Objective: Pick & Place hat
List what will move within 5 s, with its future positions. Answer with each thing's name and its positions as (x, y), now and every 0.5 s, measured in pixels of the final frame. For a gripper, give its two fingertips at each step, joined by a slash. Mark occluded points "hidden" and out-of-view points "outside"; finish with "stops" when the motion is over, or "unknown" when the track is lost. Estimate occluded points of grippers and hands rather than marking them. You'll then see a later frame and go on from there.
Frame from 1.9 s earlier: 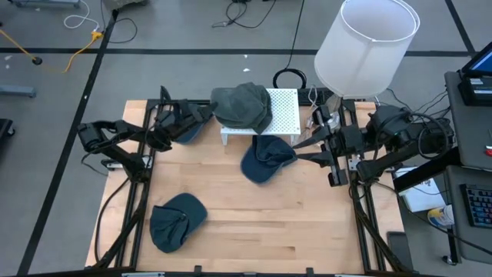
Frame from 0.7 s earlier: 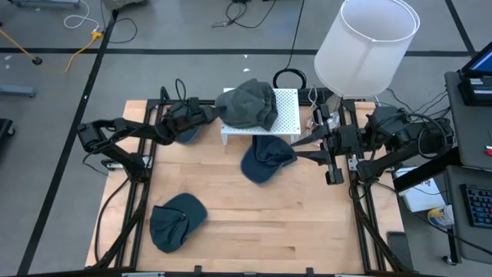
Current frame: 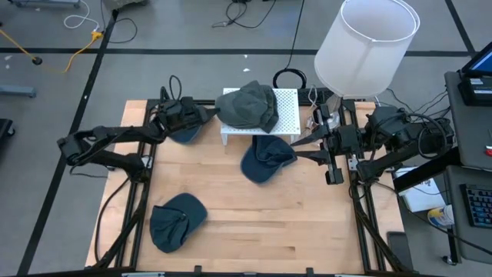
robot's left gripper: (218, 110)/(220, 109) (207, 107)/(210, 106) (205, 105)/(207, 103) (204, 104)/(206, 103) (204, 105)/(207, 103) (213, 105)/(216, 102) (208, 105)/(211, 102) (207, 111)/(207, 111) (210, 104)/(210, 104) (218, 102)/(218, 102) (219, 104)/(219, 104)
robot's right gripper: (291, 153)/(290, 147) (279, 130)/(280, 125) (262, 133)/(265, 130) (281, 119)/(284, 117) (284, 110)/(287, 109) (285, 106)/(289, 106) (283, 108)/(286, 107) (288, 107)/(292, 106) (281, 111)/(284, 110) (273, 113)/(276, 112) (266, 111)/(269, 110)

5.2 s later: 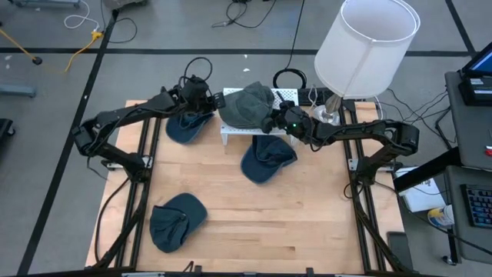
robot's left gripper: (220, 104)/(220, 104) (220, 105)/(220, 105) (220, 106)/(220, 106) (220, 107)/(220, 107) (221, 103)/(222, 103) (217, 99)/(218, 99) (208, 103)/(209, 103) stops
robot's right gripper: (265, 110)/(268, 109) (255, 115)/(256, 115) (254, 115)/(254, 115) (252, 117)/(257, 113) (257, 113)/(261, 109) (257, 106)/(262, 103) (258, 107)/(262, 104) (254, 108)/(258, 104) (252, 107)/(257, 103) (256, 105)/(261, 101) (268, 101)/(272, 97)

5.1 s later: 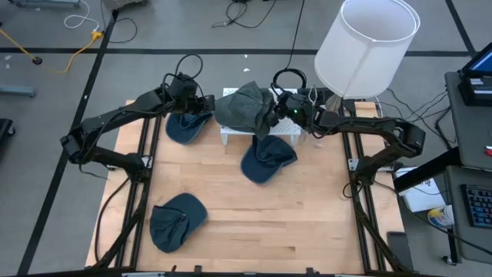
navy blue cap: (267, 158) (267, 158) (267, 158) (267, 158) (267, 158) (263, 158) (260, 160) (258, 171) (266, 155) (271, 151) (269, 166)
robot's left gripper: (211, 105)/(211, 105) (216, 113)/(216, 113) (208, 125)/(209, 126) (208, 140)/(208, 140) (209, 146)/(209, 146) (209, 147)/(210, 147) (209, 151)/(209, 151) (209, 151)/(209, 151) (210, 156)/(211, 156) (219, 151)/(222, 152) (212, 154)/(212, 155)
robot's right gripper: (272, 100)/(277, 97) (285, 128)/(289, 125) (289, 174)/(293, 173) (283, 187)/(284, 189) (278, 189)/(279, 191) (272, 173)/(274, 175) (265, 174)/(265, 174) (270, 192)/(270, 192) (277, 171)/(278, 170) (288, 153)/(288, 152) (292, 149)/(292, 149)

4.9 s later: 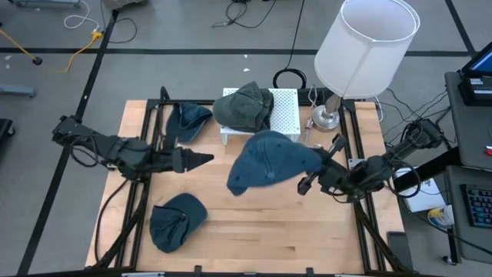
navy blue cap: (270, 161) (266, 179) (262, 183) (255, 182) (245, 185) (225, 189) (198, 194) (191, 195) (213, 193) (227, 191) (239, 182)
robot's left gripper: (215, 155)/(215, 156) (214, 160)/(210, 158) (226, 166)/(218, 165) (229, 173)/(221, 172) (223, 177)/(222, 177) (203, 185)/(203, 185) (180, 195)/(180, 195) (187, 180)/(187, 180) (213, 184)/(213, 185) (224, 183)/(224, 184) (226, 165)/(226, 170)
robot's right gripper: (293, 147)/(293, 146) (278, 162)/(278, 162) (276, 158)/(277, 158) (273, 155)/(274, 155) (268, 164)/(270, 161) (285, 187)/(286, 179) (277, 172)/(278, 163) (254, 172)/(254, 165) (251, 177)/(249, 169) (254, 185)/(252, 178) (258, 182)/(258, 182)

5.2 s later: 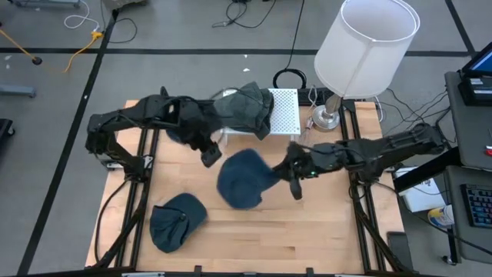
navy blue cap: (244, 178) (254, 156) (262, 138) (257, 144) (264, 140) (263, 142) (260, 149) (261, 148) (235, 147) (204, 144) (225, 120)
robot's left gripper: (217, 148)/(222, 155) (197, 123)/(205, 129) (211, 141)/(217, 145) (229, 145)/(234, 151) (237, 155)/(241, 161) (223, 145)/(229, 152) (235, 148)/(239, 156) (242, 159)/(243, 163) (223, 152)/(222, 153) (203, 135)/(203, 135) (222, 104)/(221, 104)
robot's right gripper: (267, 174)/(267, 173) (293, 154)/(293, 154) (287, 159)/(287, 158) (282, 166)/(282, 165) (288, 163)/(288, 163) (289, 169)/(289, 169) (288, 173)/(288, 173) (289, 170)/(289, 169) (294, 173)/(297, 168) (295, 175)/(304, 162) (294, 173)/(302, 160)

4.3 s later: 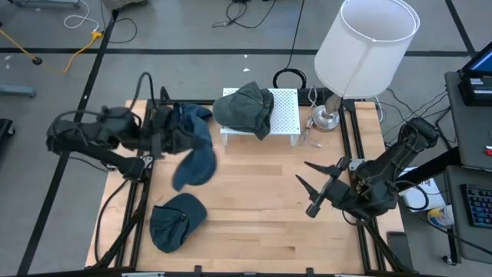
navy blue cap: (196, 154) (217, 130) (237, 106) (258, 87) (272, 88) (278, 93) (278, 96) (278, 100) stops
robot's left gripper: (208, 141)/(207, 142) (212, 121)/(212, 121) (241, 83)/(241, 83) (264, 58)/(264, 57) (280, 67)/(280, 66) (282, 77)/(282, 77) (273, 89)/(274, 89) (272, 89)/(273, 89) (270, 87)/(273, 84) (261, 71)/(264, 69) (271, 71)/(274, 70)

